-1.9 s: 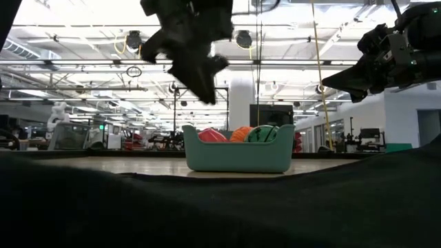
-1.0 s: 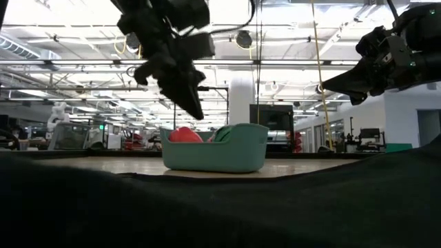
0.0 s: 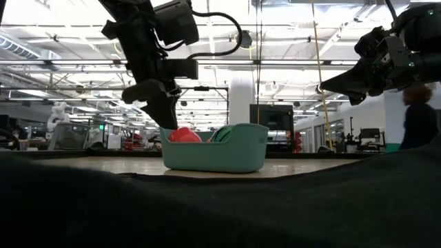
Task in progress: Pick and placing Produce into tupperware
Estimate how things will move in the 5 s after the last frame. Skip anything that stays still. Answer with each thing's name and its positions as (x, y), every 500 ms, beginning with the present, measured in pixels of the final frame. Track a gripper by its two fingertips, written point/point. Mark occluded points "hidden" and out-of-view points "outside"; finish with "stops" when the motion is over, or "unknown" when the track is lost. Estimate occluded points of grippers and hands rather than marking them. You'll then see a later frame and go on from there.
teal plastic bin: (214, 148) (228, 149) (238, 149) (242, 149) (244, 149) stops
red toy fruit: (185, 141) (198, 140) (208, 139) (211, 139) (214, 138) stops
orange toy fruit: (219, 143) (229, 144) (235, 144) (238, 144) (240, 144) stops
green toy watermelon: (229, 143) (250, 142) (263, 142) (267, 142) (270, 142) stops
robot's left gripper: (177, 137)/(177, 137) (176, 135)/(176, 135) (183, 127)/(183, 127) (180, 130)/(180, 130) (185, 134)/(185, 134) (186, 132)/(186, 132) (177, 132)/(177, 132) (181, 39)/(181, 39) (158, 2)/(158, 2) (151, 34)/(151, 34) (130, 30)/(130, 30)
robot's right gripper: (323, 90)/(323, 90) (323, 90)/(323, 90) (323, 90)/(323, 90) (323, 90)/(323, 90) (323, 90)/(323, 90) (323, 90)/(323, 90) (322, 89)/(322, 89) (322, 83)/(322, 83) (324, 72)/(324, 72) (325, 63)/(325, 63) (331, 57)/(331, 57)

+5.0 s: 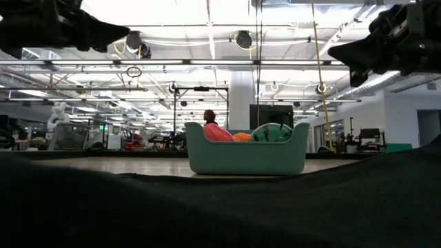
robot's left gripper: (130, 30)/(130, 30) (120, 41)/(120, 41) (117, 58)/(117, 58) (113, 52)/(113, 52) (104, 62)/(104, 62) stops
robot's right gripper: (331, 57)/(331, 57) (334, 52)/(334, 52) (334, 55)/(334, 55) (334, 55)/(334, 55) (335, 54)/(335, 54) (336, 55)/(336, 55) (336, 54)/(336, 54) (336, 63)/(336, 63) (337, 76)/(337, 76) (336, 55)/(336, 55) (336, 53)/(336, 53)

